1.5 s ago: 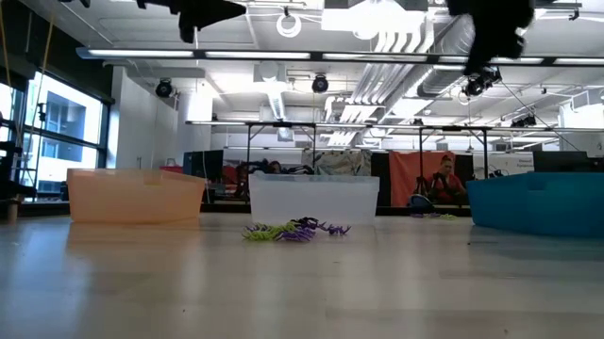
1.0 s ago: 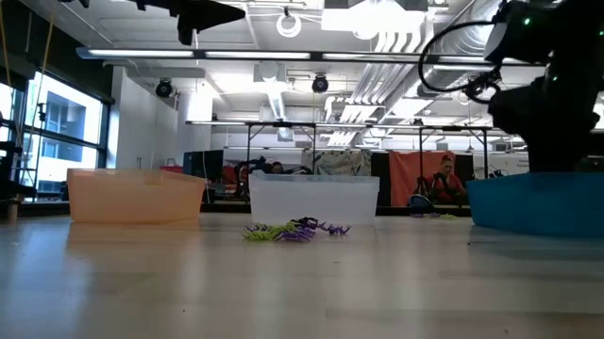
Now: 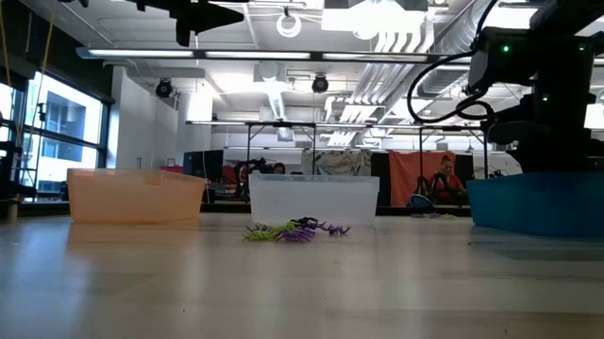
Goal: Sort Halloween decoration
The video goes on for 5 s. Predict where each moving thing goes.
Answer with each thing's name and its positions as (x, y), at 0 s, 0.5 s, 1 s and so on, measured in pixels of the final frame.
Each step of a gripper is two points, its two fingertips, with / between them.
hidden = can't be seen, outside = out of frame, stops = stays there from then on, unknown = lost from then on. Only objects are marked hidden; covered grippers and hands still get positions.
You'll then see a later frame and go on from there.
robot's left gripper: (245, 17)/outside (245, 17)/(249, 0) (247, 12)/outside (237, 9)/outside outside outside outside outside outside (153, 4)/(153, 4) outside
robot's right gripper: (535, 208)/(547, 209) (473, 124)/(483, 126) outside outside outside/(373, 11) (373, 1)/(376, 19) (373, 3)/(377, 21) (375, 5)/(379, 23) (378, 11)/(382, 28) (379, 8)/(381, 25) outside

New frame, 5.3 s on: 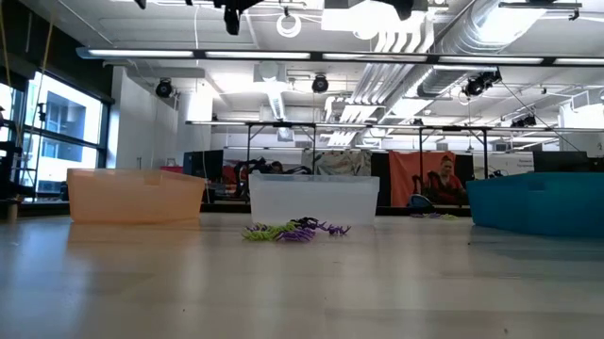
robot's left gripper: outside outside outside outside outside (233, 32)/(237, 17) (228, 45)/(233, 28) stops
robot's right gripper: outside outside/(308, 4) outside/(290, 6) (281, 5)/(285, 9) (296, 15)/(296, 15) (421, 41)/(421, 41) (532, 115)/(532, 115) (533, 195)/(533, 195) (546, 213)/(546, 213) (539, 213)/(541, 213) (518, 200)/(540, 202)

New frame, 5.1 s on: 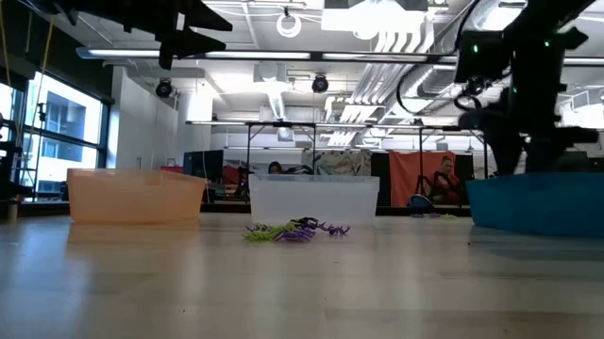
robot's left gripper: (227, 46)/(233, 30) (229, 40)/(234, 22) outside (236, 8)/outside (236, 10)/outside (236, 10)/outside (236, 12)/outside (236, 15)/outside (236, 15)/outside (236, 9)/outside outside
robot's right gripper: (503, 185)/(524, 188) (414, 30)/(422, 45) outside outside/(486, 20) outside outside outside outside outside (369, 22)/(369, 22) outside

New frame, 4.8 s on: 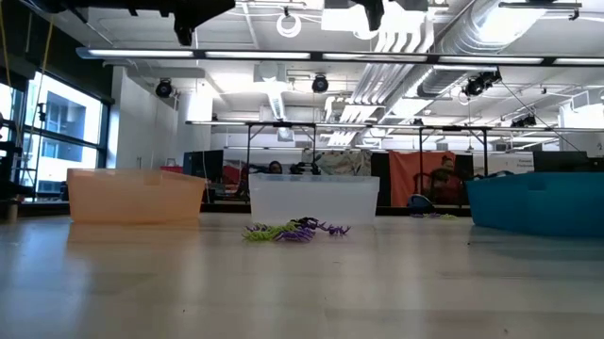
robot's right gripper: outside outside (509, 125)/(509, 125) (584, 199)/(584, 199) (562, 217)/(562, 217) (557, 206)/(566, 206) (434, 71)/(442, 86) outside outside/(349, 9) (308, 101)/(314, 116) (300, 197)/(301, 198)

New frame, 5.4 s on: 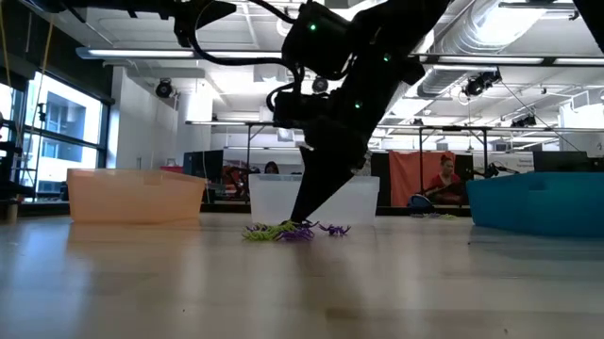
black toy spider: (300, 224) (322, 170) (344, 115) (363, 63) (371, 21) (399, 33) hidden hidden hidden hidden hidden
robot's left gripper: (237, 7)/outside (237, 8)/outside (237, 11)/outside (237, 11)/outside (256, 20)/outside (258, 24)/(256, 4) stops
robot's right gripper: (295, 221)/(298, 219) (298, 226)/(299, 226) (307, 145)/(307, 145) (382, 69)/(382, 69) (373, 4)/(373, 4) (383, 19)/(383, 19) (551, 163)/(551, 163) (549, 188)/(549, 188) (541, 211)/(541, 211) (534, 206)/(543, 205) (437, 89)/(449, 104)

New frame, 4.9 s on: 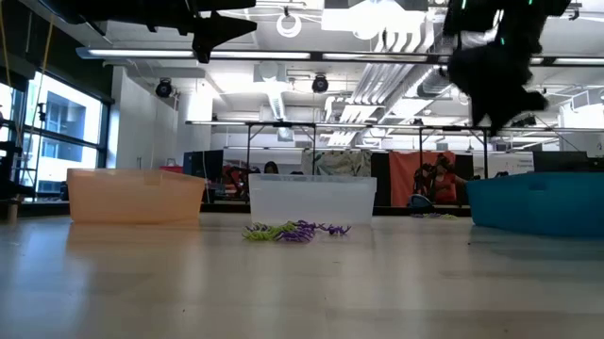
black toy spider: hidden hidden hidden hidden hidden hidden hidden hidden (162, 30) (259, 9) (262, 12)
robot's left gripper: (258, 26)/(256, 5) (257, 20)/outside (256, 6)/outside outside outside outside outside outside (191, 17)/(191, 17) (269, 7)/(269, 7) (266, 9)/(266, 9)
robot's right gripper: (471, 129)/(485, 139) outside outside/(376, 9) outside/(377, 10) (382, 0)/(381, 22) (385, 14)/(385, 34) (384, 16)/(385, 36) (384, 16)/(385, 36) outside/(376, 11) outside outside

